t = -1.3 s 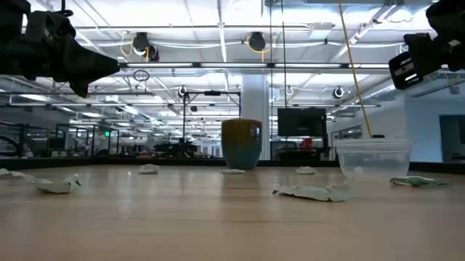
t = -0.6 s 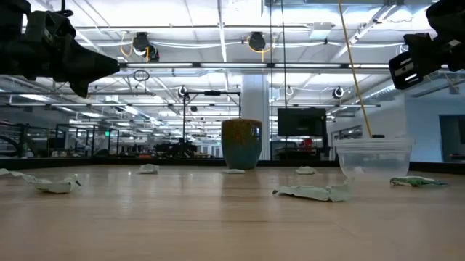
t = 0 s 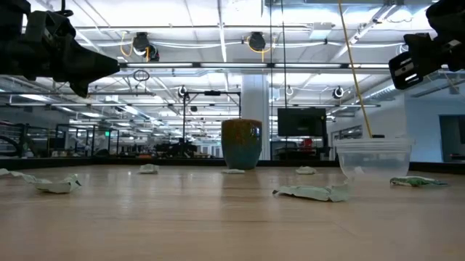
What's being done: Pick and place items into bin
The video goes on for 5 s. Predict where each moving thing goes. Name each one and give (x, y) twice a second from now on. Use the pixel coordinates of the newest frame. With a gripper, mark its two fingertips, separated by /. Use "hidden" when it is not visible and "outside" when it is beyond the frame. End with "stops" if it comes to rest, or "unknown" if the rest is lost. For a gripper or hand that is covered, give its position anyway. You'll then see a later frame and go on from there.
robot's left gripper: (119, 68)/(117, 63) (119, 68)/(117, 63) (119, 68)/(117, 64) (119, 68)/(117, 63) (119, 68)/(117, 63) (120, 75)/(119, 68) (121, 114)/(121, 110) (133, 124)/(134, 122) (156, 69)/(158, 65) (156, 70)/(158, 66) (154, 76)/(155, 73)
robot's right gripper: (431, 35)/(410, 48) (431, 35)/(410, 48) (431, 35)/(410, 48) (431, 35)/(410, 48) (431, 35)/(410, 48) outside/(408, 8) (384, 21)/(374, 28) (350, 35)/(346, 38) (306, 73)/(306, 76) (304, 129)/(306, 131) (310, 161)/(312, 161)

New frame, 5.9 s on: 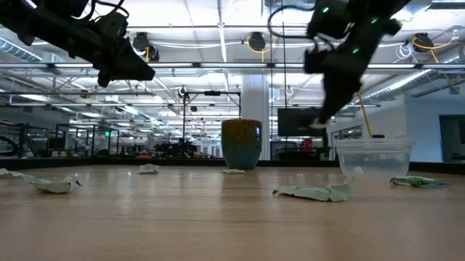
small crumpled paper scrap: (318, 124) (370, 135) (368, 162) stops
robot's right gripper: (327, 117)/(327, 117) (373, 124)/(373, 124) (372, 128)/(370, 129) (400, 70)/(387, 78) (462, 132)/(438, 137) (439, 162)/(411, 159) (428, 171)/(409, 168) (422, 177)/(421, 177) (418, 122)/(418, 122) (421, 164)/(400, 161) (422, 173)/(402, 168)

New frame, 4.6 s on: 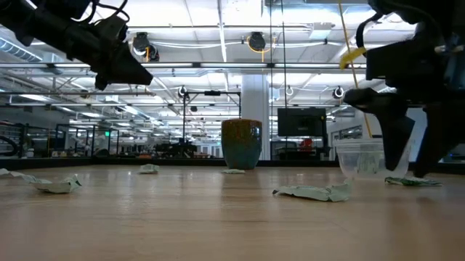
robot's left gripper: (151, 82)/(153, 78) (150, 84)/(152, 80) (150, 84)/(152, 80) (150, 84)/(152, 80) (150, 84)/(152, 80) (150, 84)/(152, 80) (149, 84)/(149, 80) (145, 122)/(147, 119) (153, 152)/(154, 152) (149, 162)/(151, 162) (147, 171)/(149, 171)
robot's right gripper: (417, 164)/(394, 159) (423, 173)/(402, 169) (421, 173)/(418, 172) outside outside outside outside (367, 42)/(359, 43) (336, 61)/(333, 59) (326, 68)/(325, 66) (326, 69)/(324, 68)

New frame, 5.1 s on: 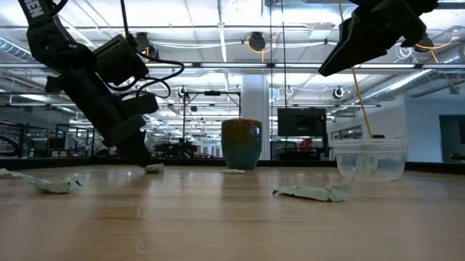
small crumpled paper scrap: (153, 168) (198, 120) (255, 126) (311, 132) (350, 147) (356, 159) (357, 162) stops
robot's left gripper: (148, 173)/(149, 174) (200, 117)/(200, 117) (264, 71)/(264, 71) (327, 101)/(328, 101) (339, 121)/(341, 120) (323, 107)/(328, 105) (201, 2)/outside outside (124, 46)/(127, 44) (135, 42)/(137, 38) (135, 68)/(138, 64)
robot's right gripper: (327, 70)/(325, 69) (335, 69)/(332, 69) (383, 89)/(383, 88) (430, 93)/(426, 93) (444, 89)/(436, 90) (415, 79)/(408, 78) (320, 52)/(314, 58) (256, 131)/(255, 130) (245, 154)/(246, 152) (238, 170)/(238, 165) (248, 177)/(248, 176)

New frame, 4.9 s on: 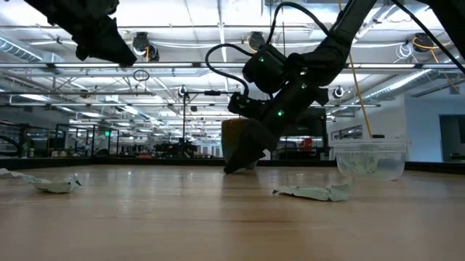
flat pale scrap: (235, 170) (243, 167) hidden hidden hidden hidden hidden hidden hidden hidden hidden
robot's left gripper: (134, 64)/(137, 60) (144, 65)/(147, 60) (145, 66)/(148, 61) (145, 66)/(148, 61) (146, 64)/(149, 59) (136, 79)/(138, 73) (1, 135)/outside outside outside outside outside
robot's right gripper: (248, 177)/(248, 175) (248, 160)/(248, 160) (456, 49)/(454, 50) outside outside outside outside (405, 12)/(387, 22) (405, 20)/(387, 28) (405, 19)/(387, 28) (412, 33)/(394, 40)

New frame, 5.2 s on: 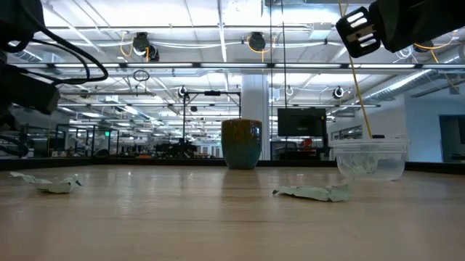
wide pale paper scrap: hidden (176, 63) (207, 67) (242, 77) (247, 82) (250, 77) (251, 79) (316, 92) (367, 120) (366, 156) (362, 163)
robot's left gripper: outside (150, 80)/(150, 80) (208, 66)/(208, 66) (250, 73)/(251, 73) (250, 70)/(250, 70) (251, 65)/(251, 65) (251, 66)/(251, 65) (246, 69)/(248, 68) (238, 71)/(244, 71) (237, 73)/(243, 73) (200, 21)/(200, 10)
robot's right gripper: (410, 36)/(392, 43) (335, 70)/(325, 71) (275, 29)/(273, 37) (248, 72)/(253, 74) (251, 81)/(255, 82) (252, 81)/(253, 82) (254, 86)/(254, 86) (297, 91)/(297, 91) (379, 124)/(379, 124) (367, 128)/(366, 128) (347, 62)/(343, 71)

